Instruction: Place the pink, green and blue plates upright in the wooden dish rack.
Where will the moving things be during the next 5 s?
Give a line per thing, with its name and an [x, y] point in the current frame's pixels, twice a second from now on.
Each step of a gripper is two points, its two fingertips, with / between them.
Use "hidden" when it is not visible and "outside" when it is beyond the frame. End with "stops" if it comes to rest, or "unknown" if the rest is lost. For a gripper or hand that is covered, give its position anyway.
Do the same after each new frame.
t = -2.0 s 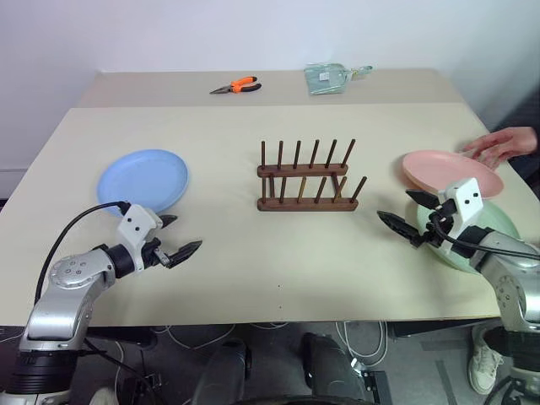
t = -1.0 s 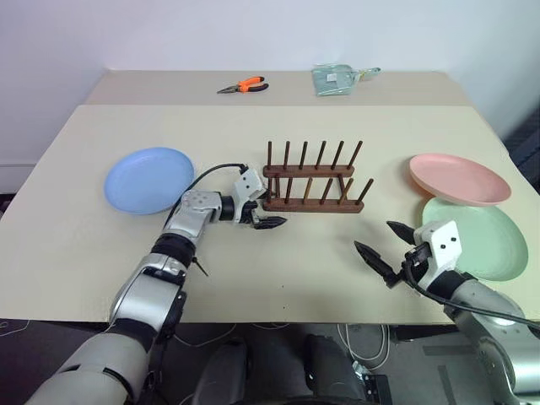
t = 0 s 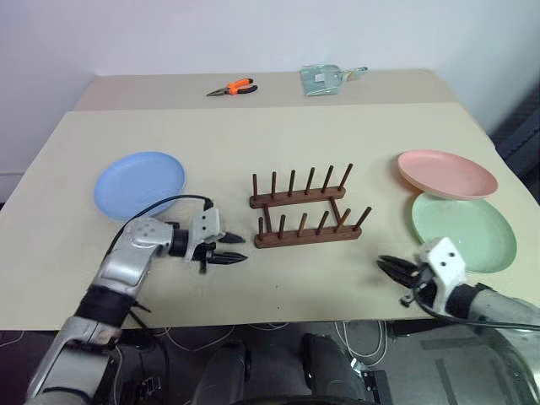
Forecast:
pink plate: [447, 175] [452, 176] [456, 178] [441, 154] [409, 112] [383, 84] [372, 114] [362, 145] [360, 150] [366, 152] [362, 151]
green plate: [464, 232] [468, 234] [472, 237] [476, 239] [477, 240] [476, 239] [474, 237] [473, 236] [474, 235] [478, 78] [354, 94]
blue plate: [140, 186] [144, 184] [149, 183] stops
wooden dish rack: [305, 210] [307, 196] [310, 181] stops
left gripper: [246, 240]/[248, 257] [254, 231]/[257, 242] [262, 221]/[266, 227] [273, 218]/[276, 223] [269, 216]/[272, 221] [266, 213]/[269, 219] [272, 217]/[275, 222] [277, 220]/[280, 225] [306, 234]/[308, 241] [278, 218]/[281, 224] [260, 212]/[263, 217]
right gripper: [376, 262]/[379, 256] [387, 239]/[401, 221] [398, 216]/[424, 186] [423, 169]/[438, 148] [395, 129]/[406, 119] [373, 102]/[380, 100] [396, 160]/[418, 149] [420, 219]/[456, 199] [438, 251]/[446, 243] [464, 71]/[484, 70] [352, 74]/[360, 73]

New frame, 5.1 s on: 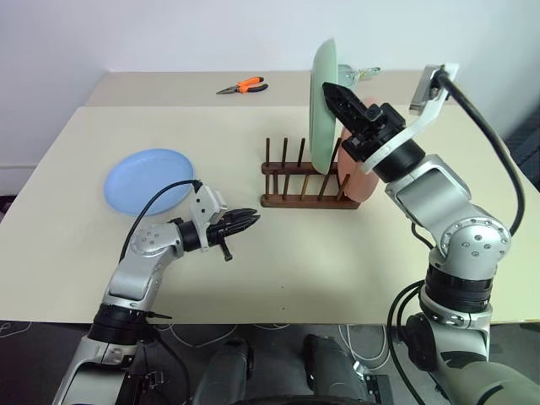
pink plate: [360, 150] [356, 146] [357, 146] [359, 137] [359, 140] [359, 140] [359, 140] [360, 141] [363, 141] [375, 154] [384, 170]
green plate: [323, 106] [325, 141] [325, 141] [316, 132] [325, 91] [307, 100] [305, 120] [305, 136] [306, 141] [316, 152] [323, 165]
wooden dish rack: [310, 178] [306, 176] [306, 176] [297, 173] [296, 174] [296, 174] [296, 174] [296, 174] [297, 174] [304, 183] [310, 193]
left gripper: [257, 211]/[260, 216] [256, 212]/[260, 218] [255, 213]/[258, 218] [256, 211]/[259, 217] [256, 211]/[259, 217] [255, 213]/[258, 219] [253, 216]/[258, 223] [253, 214]/[261, 225] [258, 200]/[271, 222] [266, 203]/[276, 221] [250, 194]/[263, 212]
right gripper: [322, 84]/[327, 83] [313, 94]/[320, 94] [305, 103]/[311, 102] [315, 112]/[321, 111] [331, 68]/[337, 67] [316, 83]/[321, 81] [312, 92]/[317, 90] [312, 99]/[320, 94] [324, 112]/[349, 93] [340, 121]/[373, 96] [333, 144]/[366, 114]

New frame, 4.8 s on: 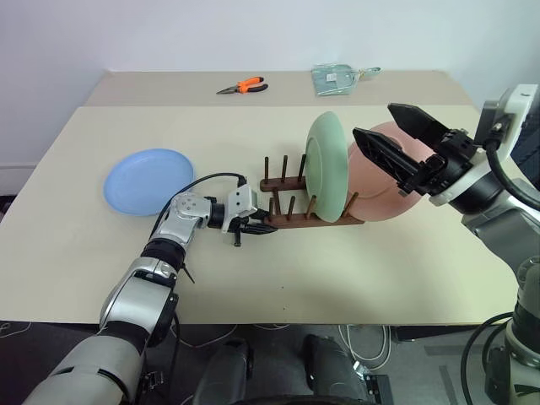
green plate: [327, 167] [318, 161] [325, 163] [323, 162] [324, 161] [320, 161] [315, 160] [315, 160] [317, 160] stops
blue plate: [149, 182] [140, 185] [146, 181] [171, 148] [214, 111] [226, 78] [258, 83] [281, 110] [279, 133] [276, 156] [274, 160]
left gripper: [272, 214]/[278, 229] [219, 165]/[239, 187] [103, 190]/[108, 202] [128, 152]/[132, 162] [167, 102]/[169, 108] [119, 40]/[108, 56] [150, 116]/[154, 133] [217, 199]/[234, 215] [225, 206]/[242, 224] [234, 213]/[249, 232] [257, 219]/[270, 240]
right gripper: [353, 129]/[388, 105] [303, 167]/[333, 127] [247, 216]/[264, 168] [250, 203]/[267, 154] [246, 167]/[252, 145] [228, 136]/[231, 130] [253, 115]/[259, 111] [279, 109]/[287, 104] [287, 109]/[304, 96] [296, 110]/[321, 88] [391, 146]/[402, 135]

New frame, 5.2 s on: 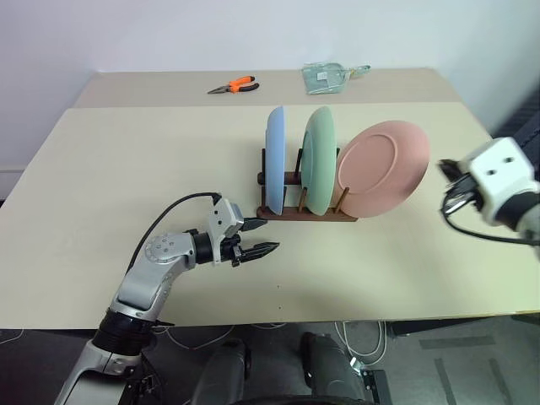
pink plate: [381, 169] [389, 167] [381, 171] [374, 172] [368, 173] [372, 174] [373, 174] [371, 173] stops
green plate: [319, 160] [327, 162] [331, 165] [339, 170] [343, 171] [346, 171] [344, 171] stops
blue plate: [274, 160] [283, 160] [288, 163] [299, 166] [303, 167] [305, 168] [304, 168] [300, 167] [295, 166] [285, 163] [282, 162]
left gripper: [268, 221]/[280, 244] [263, 224]/[276, 246] [260, 224]/[273, 246] [258, 225]/[271, 247] [257, 225]/[269, 248] [260, 224]/[271, 246] [258, 227]/[270, 249] [258, 226]/[270, 248] [257, 225]/[270, 247] [260, 224]/[272, 246] [264, 221]/[276, 244]
right gripper: [437, 165]/[441, 159] [423, 165]/[427, 160] [425, 161]/[429, 156] [425, 160]/[429, 155] [426, 167]/[428, 162] [351, 204]/[354, 199] [354, 214]/[357, 209] [328, 201]/[331, 196] [302, 188]/[305, 183] [301, 189]/[304, 184] [328, 202]/[330, 197]

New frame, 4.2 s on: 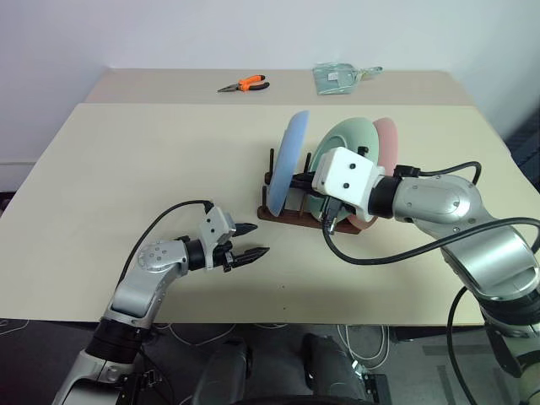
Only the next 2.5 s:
green plate: [342, 170] [341, 170] [340, 170] [339, 170] [328, 169] [322, 168]
left gripper: [257, 225]/[270, 247] [262, 223]/[274, 245] [266, 220]/[277, 243] [269, 219]/[280, 241] [268, 221]/[280, 244] [267, 223]/[279, 246]
right gripper: [285, 181]/[288, 176] [312, 194]/[314, 189] [339, 207]/[341, 202] [358, 217]/[359, 213] [337, 205]/[339, 200] [327, 197]/[330, 192]

